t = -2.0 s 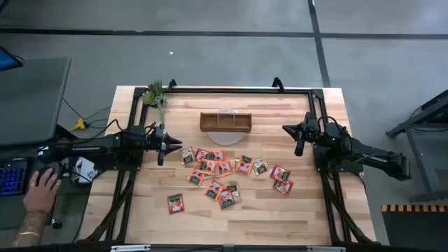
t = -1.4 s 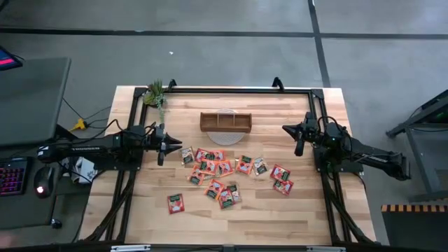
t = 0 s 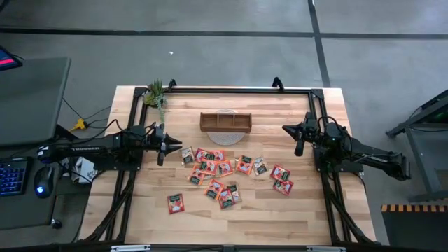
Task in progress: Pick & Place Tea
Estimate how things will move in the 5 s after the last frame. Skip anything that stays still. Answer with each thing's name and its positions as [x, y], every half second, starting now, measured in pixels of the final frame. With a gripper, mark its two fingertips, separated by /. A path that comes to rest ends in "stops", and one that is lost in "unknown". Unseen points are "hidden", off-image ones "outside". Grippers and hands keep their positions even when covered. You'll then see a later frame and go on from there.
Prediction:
robot's left gripper: [182, 145]/[182, 149] [182, 145]/[183, 148] [182, 144]/[182, 148] [175, 128]/[177, 134] [174, 127]/[176, 135] [177, 139]/[178, 147] [183, 142]/[187, 149] [181, 144]/[185, 151] [182, 143]/[186, 154] stops

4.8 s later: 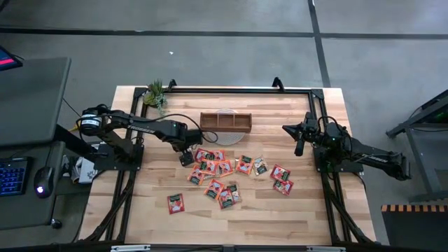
robot's left gripper: [183, 145]/[188, 157] [183, 147]/[187, 159] [183, 149]/[187, 158] [184, 151]/[186, 155] [182, 152]/[183, 153] [188, 139]/[188, 139] [200, 122]/[200, 122] [207, 118]/[207, 118] [208, 110]/[208, 110] [209, 113]/[209, 113] [210, 114]/[210, 115]

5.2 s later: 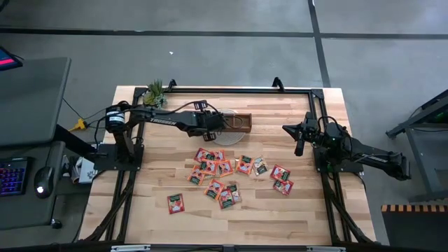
robot's left gripper: [210, 115]/[210, 117] [207, 110]/[208, 116] [206, 106]/[208, 115] [200, 105]/[204, 115] [186, 131]/[189, 141] [172, 159]/[177, 169] [162, 184]/[165, 194] [165, 192]/[168, 203] [171, 192]/[174, 202] [171, 193]/[174, 203] [173, 197]/[174, 200]

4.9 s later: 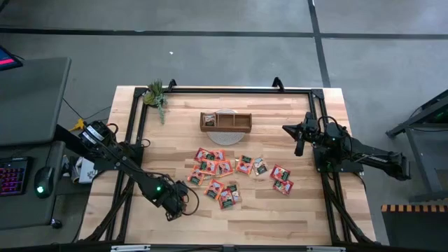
robot's left gripper: [173, 196]/[174, 201] [173, 198]/[173, 198] [176, 179]/[176, 179] [197, 148]/[197, 148] [216, 119]/[216, 119] [226, 109]/[226, 109] [223, 111]/[223, 111] [223, 115]/[223, 115] [224, 115]/[224, 115] [225, 118]/[225, 118] [224, 111]/[224, 118]

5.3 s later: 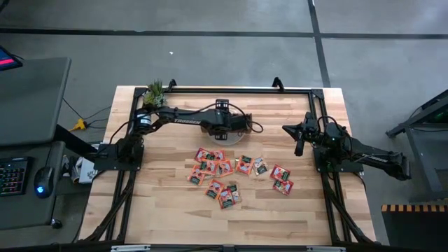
orange tea packet: [244, 165] [244, 165] [244, 165] [244, 165] [244, 165] [244, 165] [244, 165] [245, 166] [246, 166] [247, 165] [245, 149]
robot's left gripper: [223, 110]/[223, 118] [225, 115]/[227, 123] [237, 141]/[240, 149] [240, 152]/[245, 157] [238, 152]/[244, 156] [239, 153]/[245, 156] [240, 158]/[246, 161] [242, 158]/[246, 160] [243, 159]/[244, 159] [245, 158]/[245, 158] [246, 146]/[246, 146]

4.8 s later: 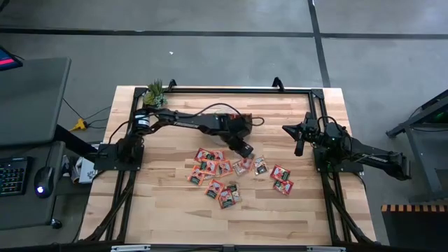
orange tea packet: [247, 160] [243, 132] [242, 122] [242, 121] stops
robot's left gripper: [246, 153]/[246, 153] [243, 130]/[243, 130] [242, 113]/[242, 113] [240, 111]/[240, 111] [242, 113]/[243, 113] [236, 111]/[241, 116] [233, 109]/[240, 116] [230, 108]/[236, 116] [213, 130]/[219, 139] [204, 145]/[209, 155] [202, 176]/[202, 188]

